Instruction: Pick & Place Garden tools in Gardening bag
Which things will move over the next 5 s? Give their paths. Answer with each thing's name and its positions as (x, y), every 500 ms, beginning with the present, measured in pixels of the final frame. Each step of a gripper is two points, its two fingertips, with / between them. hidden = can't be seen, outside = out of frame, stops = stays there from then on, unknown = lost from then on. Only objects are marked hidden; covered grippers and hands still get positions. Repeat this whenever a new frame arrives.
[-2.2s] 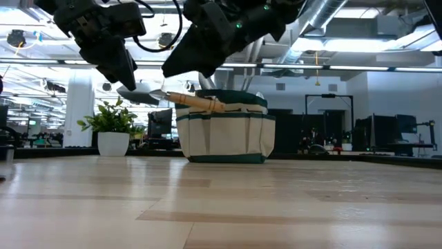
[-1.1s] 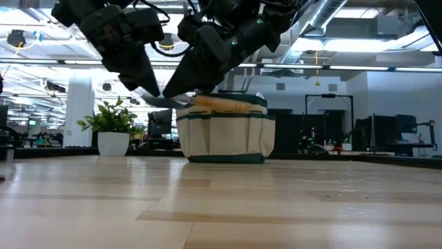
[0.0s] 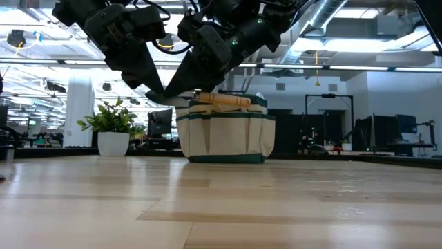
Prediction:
wide trowel with wooden handle: (198, 99) (199, 97) (211, 63) (229, 41) (240, 51) (235, 42) (217, 37) (212, 53) (213, 70) (221, 87) (221, 93)
robot's left gripper: (161, 89)/(161, 89) (161, 54)/(161, 54) (154, 34)/(154, 34) (157, 26)/(157, 26) (156, 30)/(155, 30) (153, 47)/(153, 47) (146, 67)/(146, 67) (143, 58)/(143, 58) stops
robot's right gripper: (164, 93)/(164, 93) (171, 101)/(171, 101) (173, 46)/(173, 46) (216, 16)/(216, 16) (225, 38)/(225, 38) (224, 19)/(224, 19) (195, 7)/(195, 7) (191, 33)/(191, 33) (199, 50)/(199, 50) (205, 67)/(205, 67) (206, 69)/(207, 70)

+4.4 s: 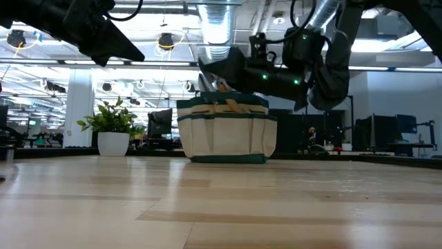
wide trowel with wooden handle: (221, 86) (221, 92) (221, 98) stops
narrow trowel with wooden handle: hidden hidden hidden hidden hidden hidden hidden hidden hidden (43, 178) (109, 172)
robot's left gripper: (143, 57)/(143, 57) (144, 55)/(144, 55) (144, 55)/(144, 55) (144, 55)/(144, 55) (144, 55)/(144, 55) (89, 48)/(89, 47) outside outside outside (25, 180)/(24, 180) (118, 172)/(117, 172)
robot's right gripper: (205, 66)/(205, 66) (207, 69)/(207, 69) (208, 42)/(214, 49) (241, 21)/(243, 26) (248, 32)/(248, 32) (237, 44)/(237, 44) (222, 39)/(222, 39) (218, 26)/(218, 26) (218, 22)/(218, 22) stops

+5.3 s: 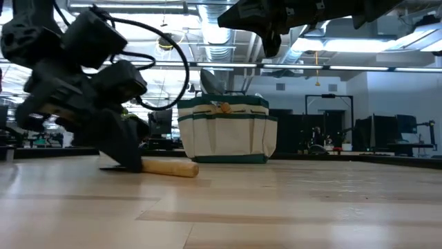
narrow trowel with wooden handle: (149, 167) (162, 166) (169, 165) (169, 165) (169, 165) (170, 165) (170, 165) (167, 150) (166, 132) (181, 108) (211, 91)
robot's left gripper: (142, 169)/(141, 169) (167, 152)/(167, 152) (124, 99)/(124, 99) (103, 85)/(102, 85) (102, 88)/(102, 87) (102, 87)/(102, 87) (103, 86)/(102, 86) (103, 86)/(102, 86) (103, 83)/(103, 83) (104, 83)/(103, 83) (106, 77)/(106, 77)
robot's right gripper: (219, 20)/(219, 20) (222, 36)/(222, 36) (218, 83)/(218, 83) (190, 121)/(191, 124) (188, 152)/(194, 156) (200, 169)/(205, 171) (194, 173)/(197, 174) (186, 161)/(188, 162) (185, 137)/(188, 138) (190, 104)/(193, 105) (223, 83)/(225, 85)

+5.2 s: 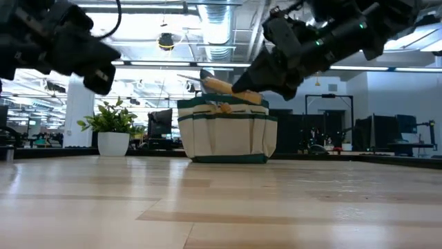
narrow trowel with wooden handle: (220, 87) (214, 79) (210, 63) (211, 59) (211, 60) (212, 58) (212, 58) (215, 52) (215, 47) (180, 65) (164, 66)
robot's left gripper: (119, 53)/(118, 52) (141, 61)/(141, 61) (156, 49)/(155, 35) (159, 47)/(157, 24) (179, 36)/(177, 15) (180, 31)/(179, 20) (179, 30)/(179, 29) (179, 28)/(179, 28) (178, 30)/(178, 30) (154, 41)/(154, 41) (144, 37)/(144, 37)
robot's right gripper: (233, 89)/(234, 91) (227, 83)/(228, 85) (230, 69)/(231, 69) (232, 69)/(233, 69) (232, 72)/(233, 71) (232, 71)/(233, 71) (232, 72)/(234, 72) (231, 70)/(235, 70) (270, 64)/(271, 67) (287, 94)/(287, 95) (282, 106)/(282, 106)

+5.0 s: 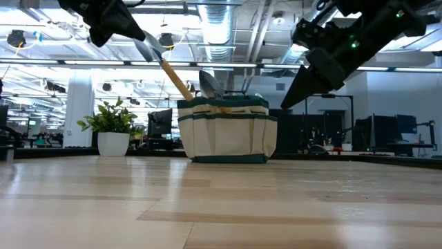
wide trowel with wooden handle: (220, 100) (220, 100) (220, 100) (219, 101) (217, 102) (216, 103) (218, 103) (223, 104) (238, 105) (236, 102) (235, 99)
narrow trowel with wooden handle: (164, 66) (164, 70) (163, 73) (163, 67) (163, 61) (165, 59) (178, 68) (192, 72) (203, 62) (189, 67) (175, 71)
beige and green gardening bag: (227, 129) (227, 129) (227, 129) (228, 129) (229, 129) (230, 129) (230, 129) (227, 129) (218, 125) (215, 125) (212, 125)
robot's left gripper: (144, 37)/(144, 37) (143, 53)/(143, 53) (152, 45)/(152, 45) (167, 48)/(167, 48) (158, 26)/(159, 26) (152, 36)/(152, 36) (167, 55)/(167, 55) (178, 47)/(179, 47) (184, 32)/(184, 32) (174, 29)/(174, 29) (159, 42)/(159, 42)
robot's right gripper: (282, 106)/(282, 106) (282, 107)/(283, 107) (282, 107)/(283, 107) (283, 108)/(283, 108) (283, 109)/(284, 109) (274, 100)/(274, 100) (250, 116)/(250, 116) (253, 122)/(253, 122) (250, 117)/(250, 117) (248, 116)/(248, 116) (245, 112)/(245, 112)

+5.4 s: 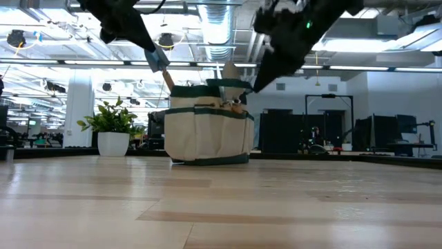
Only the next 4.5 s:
wide trowel with wooden handle: (233, 97) (235, 97) hidden hidden (242, 106) stops
narrow trowel with wooden handle: (164, 75) (166, 75) (166, 73) (177, 59) (175, 64) (170, 75) (174, 88) (178, 101) (185, 107) (188, 108)
robot's left gripper: (154, 49)/(154, 49) (154, 48)/(154, 48) (155, 45)/(155, 45) (158, 27)/(158, 27) (158, 33)/(158, 33) (157, 48)/(157, 48) (163, 64)/(163, 64) (170, 69)/(170, 69) (177, 77)/(177, 77) (179, 70)/(181, 64)
robot's right gripper: (254, 91)/(254, 91) (235, 72)/(235, 72) (197, 120)/(197, 120) (224, 112)/(224, 112) (248, 122)/(248, 122) (253, 73)/(253, 73) (255, 69)/(255, 69) (255, 74)/(255, 74) stops

